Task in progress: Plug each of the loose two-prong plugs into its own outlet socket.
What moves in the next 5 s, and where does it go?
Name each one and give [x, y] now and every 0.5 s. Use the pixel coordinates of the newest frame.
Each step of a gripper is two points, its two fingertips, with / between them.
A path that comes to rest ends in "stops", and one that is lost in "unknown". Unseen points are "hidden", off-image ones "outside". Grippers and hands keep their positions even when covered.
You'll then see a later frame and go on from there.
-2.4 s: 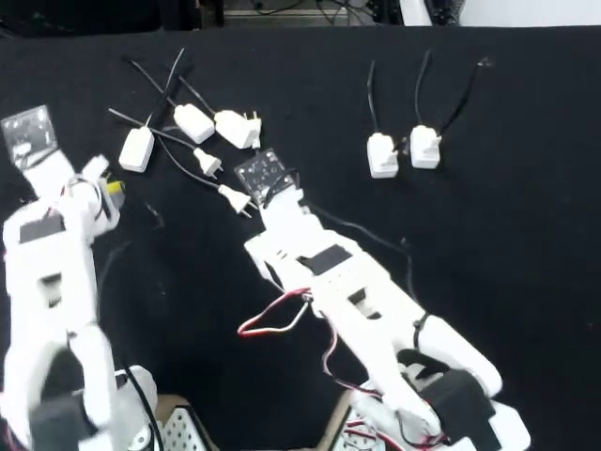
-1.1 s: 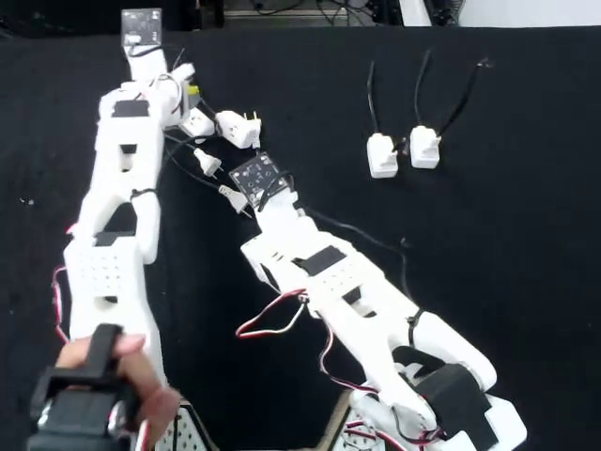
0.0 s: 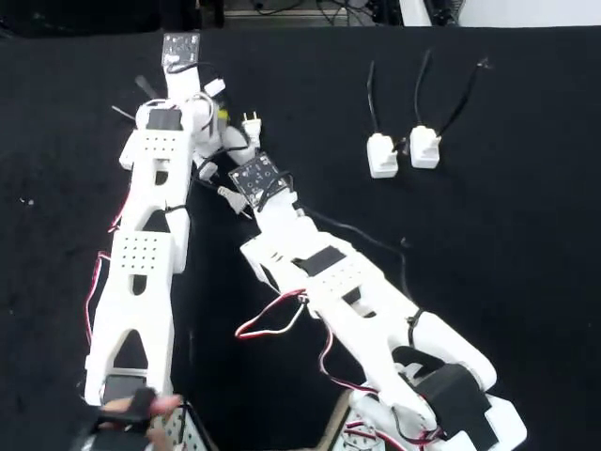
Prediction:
white outlet socket with black cord: [136, 149] [130, 169] [115, 182] [115, 190] [120, 208] [139, 253] [140, 256] [141, 258] [157, 257] [173, 256] [172, 260]
white outlet socket with black cord: [201, 141] [174, 186] stops
white outlet socket with black cord: [237, 144] [213, 184] [212, 177] stops
white two-prong plug with black cord: [205, 167] [173, 206] stops
white two-prong plug with black cord: [235, 199] [222, 221] stops
left gripper: [221, 134]/[169, 126] [185, 172]/[136, 163] [128, 145]/[109, 146] [125, 156]/[105, 159] [125, 176]/[98, 180] [137, 225]/[85, 228] [126, 239]/[86, 246] [123, 253]/[89, 261] [139, 268]/[102, 271] [146, 268]/[108, 268] [156, 250]/[118, 258]

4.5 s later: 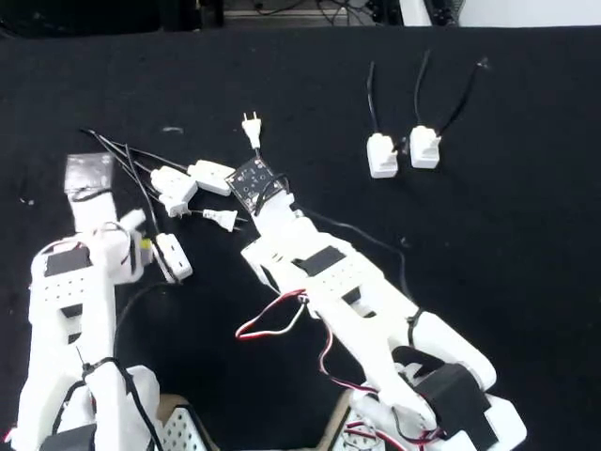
white outlet socket with black cord: [173, 256] [172, 260] [173, 274] [176, 291] [176, 291] [176, 291] [176, 291] [176, 291] [176, 291] hidden hidden
left gripper: [146, 268]/[108, 268] [156, 250]/[118, 258] [165, 247]/[125, 260] [167, 257]/[127, 272] [164, 255]/[126, 268] [162, 255]/[124, 268] [149, 255]/[113, 269] [137, 255]/[102, 270] [125, 255]/[92, 272] [112, 255]/[81, 274] [100, 256]/[70, 277]
right gripper: [282, 272]/[291, 263] [282, 272]/[291, 263] [279, 277]/[289, 268] [269, 294]/[278, 284] [268, 295]/[277, 285] [282, 274]/[292, 264] [263, 293]/[272, 280] [243, 312]/[253, 296] [225, 323]/[236, 304] [209, 318]/[222, 297] [193, 314]/[208, 291]

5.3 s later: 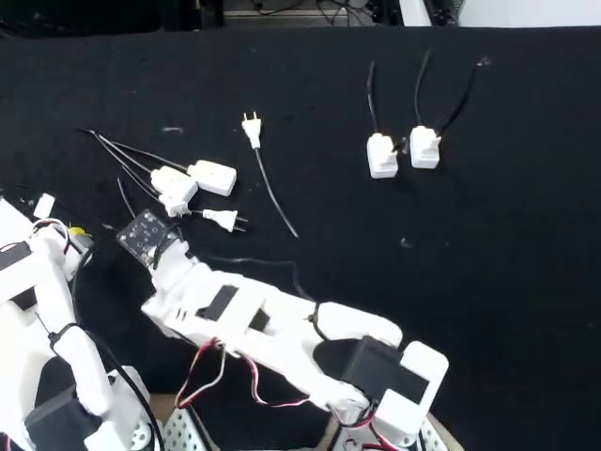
white outlet socket with black cord: hidden hidden hidden [243, 288] [239, 284] [243, 269] [238, 292] [248, 283] [246, 281] [249, 305] [244, 298]
left gripper: [93, 256]/[64, 278] [93, 255]/[64, 277] [92, 254]/[63, 276] [92, 253]/[63, 274] [114, 250]/[82, 269] stops
right gripper: [184, 312]/[199, 287] [204, 307]/[218, 282] [224, 302]/[238, 277] [244, 297]/[257, 272] [239, 292]/[253, 268] [240, 277]/[255, 255] [237, 297]/[249, 274] [246, 288]/[258, 266] [242, 286]/[254, 264] [249, 308]/[260, 285] [248, 299]/[262, 276]

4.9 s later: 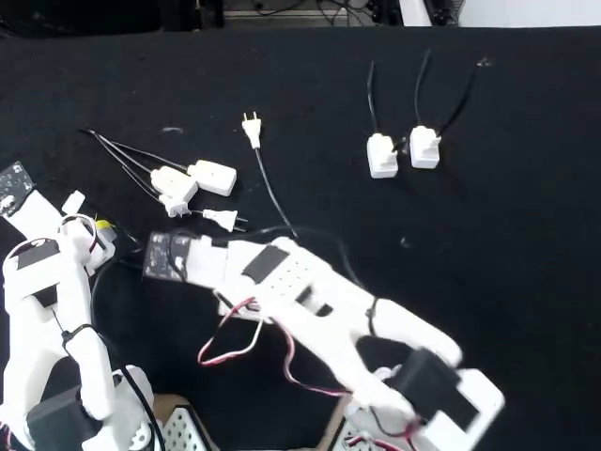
white outlet socket with black cord: [244, 301] [245, 288] stops
white two-prong plug with black cord: [174, 205] [174, 205] [174, 205] [174, 205] [174, 205] [176, 209] [180, 217] stops
white two-prong plug with black cord: [222, 219] [222, 219] [222, 219] [222, 219] [222, 219] hidden [273, 232] [344, 272] [358, 302] [351, 307] [349, 305]
left gripper: [115, 251]/[83, 270] [124, 249]/[91, 267] [124, 249]/[91, 267] [124, 249]/[91, 267] [124, 249]/[91, 267] [124, 249]/[91, 267] [124, 249]/[91, 267] [125, 250]/[92, 268] [127, 253]/[93, 270] stops
right gripper: [245, 304]/[258, 281] [261, 278]/[278, 257] [265, 262]/[283, 243] [240, 239]/[258, 220] [224, 236]/[239, 216] [229, 229]/[239, 216] [276, 242]/[286, 231] [346, 280]/[356, 270] [358, 308]/[368, 297] [349, 310]/[358, 300] [345, 308]/[355, 298]

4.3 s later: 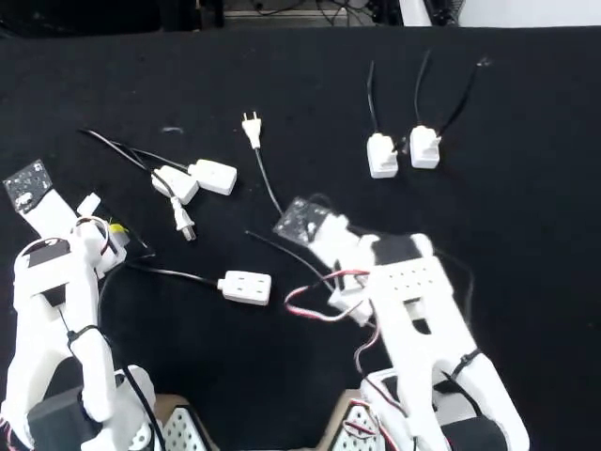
white two-prong plug with black cord: [352, 307] [350, 305] [347, 304] [347, 304] [349, 306] [358, 311] [355, 306] [348, 303] [360, 289] [361, 295] [358, 291]
right gripper: [350, 311]/[360, 301] [347, 309]/[356, 299] [343, 307]/[352, 296] [342, 307]/[352, 296] [345, 311]/[355, 300] [359, 292]/[375, 279] [338, 304]/[354, 288] [343, 305]/[353, 293] [357, 294]/[368, 285] [358, 299]/[369, 290] [353, 295]/[365, 285]

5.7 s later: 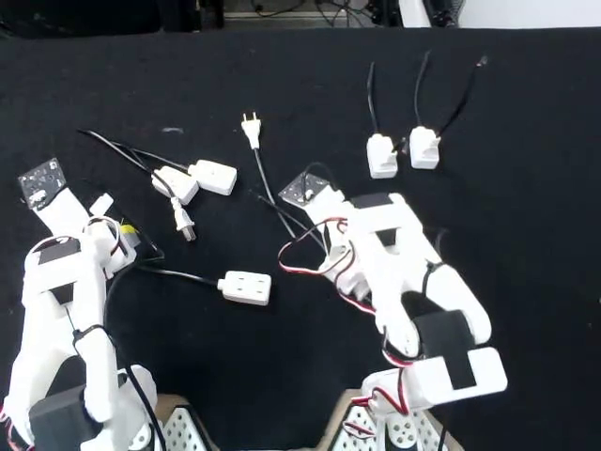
white two-prong plug with black cord: [354, 285] [355, 286] [331, 280] [324, 286] [327, 294] [321, 299] [318, 311] [319, 310] [320, 308] [355, 306] [374, 307]
right gripper: [349, 289]/[361, 279] [349, 288]/[361, 278] [328, 283]/[340, 274] [323, 290]/[336, 280] [357, 288]/[371, 278] [344, 309]/[358, 299] [348, 302]/[362, 291] [336, 307]/[349, 296] [323, 312]/[336, 301] [355, 310]/[368, 300] [393, 295]/[408, 288]

